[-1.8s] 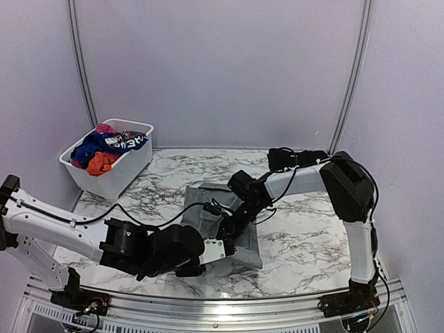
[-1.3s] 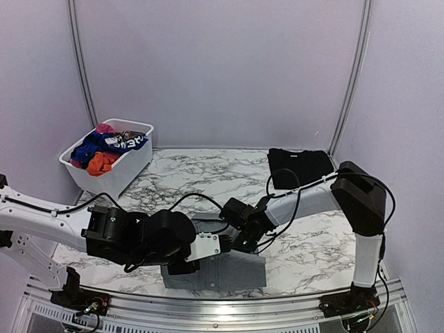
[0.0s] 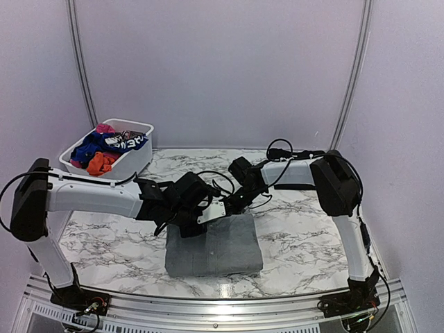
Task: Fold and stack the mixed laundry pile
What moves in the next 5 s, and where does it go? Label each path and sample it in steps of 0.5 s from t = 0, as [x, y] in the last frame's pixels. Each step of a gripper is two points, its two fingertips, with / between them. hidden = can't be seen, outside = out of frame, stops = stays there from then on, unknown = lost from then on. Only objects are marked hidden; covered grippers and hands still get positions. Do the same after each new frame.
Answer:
grey button-up shirt: [213, 244] [211, 241] [211, 237] [212, 235] [212, 234] [212, 234] [214, 229] [215, 224] [215, 220] stops
robot's left gripper: [205, 222]/[205, 222] [209, 214]/[209, 214] [209, 208]/[209, 212] [195, 178]/[205, 188] [172, 205]/[185, 207] [178, 210]/[184, 210] [184, 206]/[184, 206] [174, 198]/[188, 196] [191, 221]/[209, 217] [198, 234]/[212, 225] [197, 218]/[211, 208]
robot's right gripper: [213, 225]/[216, 224] [214, 225]/[216, 225] [230, 193]/[237, 193] [255, 198]/[263, 201] [250, 211]/[257, 213] [249, 213]/[250, 214] [252, 209]/[253, 209] [248, 191]/[256, 192] [227, 216]/[233, 218] [226, 234]/[231, 239] [229, 209]/[232, 215]

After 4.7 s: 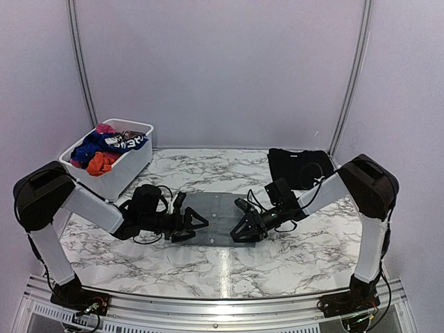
grey button-up shirt: [215, 220] [215, 220] [215, 219] [215, 219] [215, 219] [218, 220] [220, 221] [222, 221] [223, 222] [224, 224] [241, 229]
robot's left gripper: [195, 233]/[207, 223] [203, 207]/[218, 197] [174, 197]/[194, 191] [200, 198]/[221, 213] [240, 230]/[245, 244] [251, 237]/[253, 244] [257, 241]/[257, 241] [264, 237]/[264, 237] [262, 240]/[262, 240] [261, 243]/[261, 243] [235, 211]/[251, 234]
robot's right gripper: [232, 234]/[236, 239] [224, 206]/[227, 212] [232, 198]/[236, 203] [275, 195]/[280, 201] [282, 217]/[287, 224] [282, 225]/[288, 233] [276, 218]/[283, 232] [259, 220]/[266, 236] [250, 219]/[252, 230] [247, 220]/[248, 222] [257, 218]/[257, 218]

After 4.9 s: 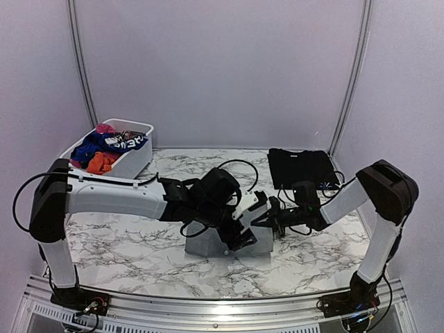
grey button-up shirt: [230, 230] [275, 224] [332, 205] [352, 193] [287, 212] [256, 211] [234, 212] [233, 219] [231, 223] stops
robot's left gripper: [241, 217]/[255, 242] [220, 204]/[241, 225] [190, 206]/[211, 225] [171, 203]/[192, 221] [155, 196]/[178, 209] [156, 195]/[179, 201] [217, 203]/[237, 205] [210, 235]/[223, 234] [194, 220]/[205, 218] [195, 207]/[203, 204] [192, 207]/[201, 204]
robot's right gripper: [252, 222]/[253, 223] [297, 218]/[297, 218] [355, 192]/[355, 192] [329, 176]/[329, 176] [240, 214]/[241, 214] [205, 183]/[216, 186] [253, 198]/[257, 199] [260, 239]/[263, 240] [281, 195]/[284, 196] [271, 200]/[277, 203] [266, 200]/[271, 203]

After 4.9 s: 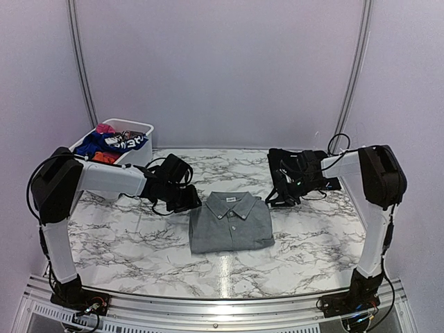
grey button-up shirt: [231, 223] [231, 223] [231, 223] [231, 223] [231, 223] [230, 222] [226, 219] [222, 218] [216, 221] [213, 222] [212, 222]
robot's left gripper: [191, 207]/[201, 205] [192, 207]/[202, 205] [196, 206]/[197, 206] [183, 205]/[193, 202] [190, 206]/[195, 205] [193, 205]/[193, 205] [184, 200]/[184, 200] [178, 205]/[185, 203] [181, 202]/[185, 202] [195, 184]/[207, 186] [224, 237]/[229, 239]
robot's right gripper: [266, 201]/[272, 204] [260, 203]/[265, 206] [260, 198]/[260, 198] [259, 197]/[259, 197] [259, 197]/[259, 197] [259, 197]/[259, 197] [257, 188]/[257, 188] [246, 192]/[246, 192] [243, 201]/[243, 201] [247, 205]/[247, 205] [245, 199]/[245, 199]

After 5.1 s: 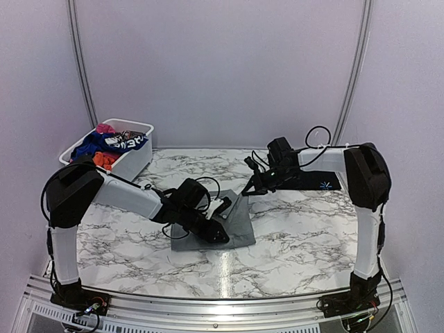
grey button-up shirt: [212, 221] [212, 221] [212, 221] [212, 221] [214, 221] [216, 220] [219, 213] [222, 206] [239, 183] [263, 157] [272, 155]
robot's left gripper: [223, 239]/[228, 242] [218, 230]/[228, 237] [234, 218]/[241, 230] [243, 234]/[247, 245] [247, 239]/[248, 239] [252, 235]/[252, 235] [254, 230]/[255, 232] [225, 203]/[243, 224] [195, 194]/[218, 205] [197, 198]/[220, 210] [199, 200]/[221, 212]
robot's right gripper: [244, 193]/[244, 193] [240, 195]/[245, 197] [263, 166]/[270, 169] [273, 205]/[280, 210] [269, 222]/[278, 233] [249, 218]/[255, 230] [241, 219]/[243, 224] [239, 197]/[239, 198] [258, 173]/[258, 173] [274, 146]/[275, 146] [282, 145]/[283, 145]

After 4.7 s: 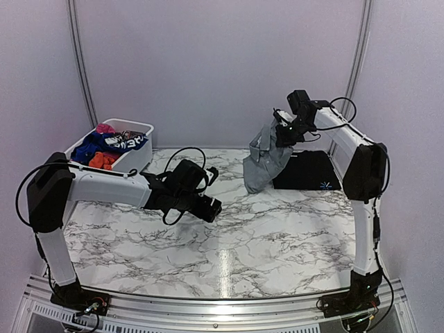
grey button-up shirt: [267, 157] [277, 153] [282, 147] [290, 157] [297, 164] [300, 165] stops
robot's left gripper: [198, 198]/[220, 211] [200, 200]/[222, 212] [201, 200]/[223, 213] [200, 199]/[222, 212] [200, 197]/[221, 209] [195, 196]/[217, 207] [195, 194]/[217, 204] [189, 189]/[212, 193] [180, 157]/[204, 157] [167, 168]/[193, 168] [163, 230]/[190, 232]
robot's right gripper: [278, 145]/[278, 145] [285, 141]/[285, 141] [291, 134]/[291, 134] [301, 144]/[302, 144] [315, 161]/[316, 161] [321, 161]/[337, 159] [316, 154]/[324, 157] [321, 168]/[329, 174] [330, 138]/[338, 145] [287, 155]/[299, 159] [282, 222]/[298, 222]

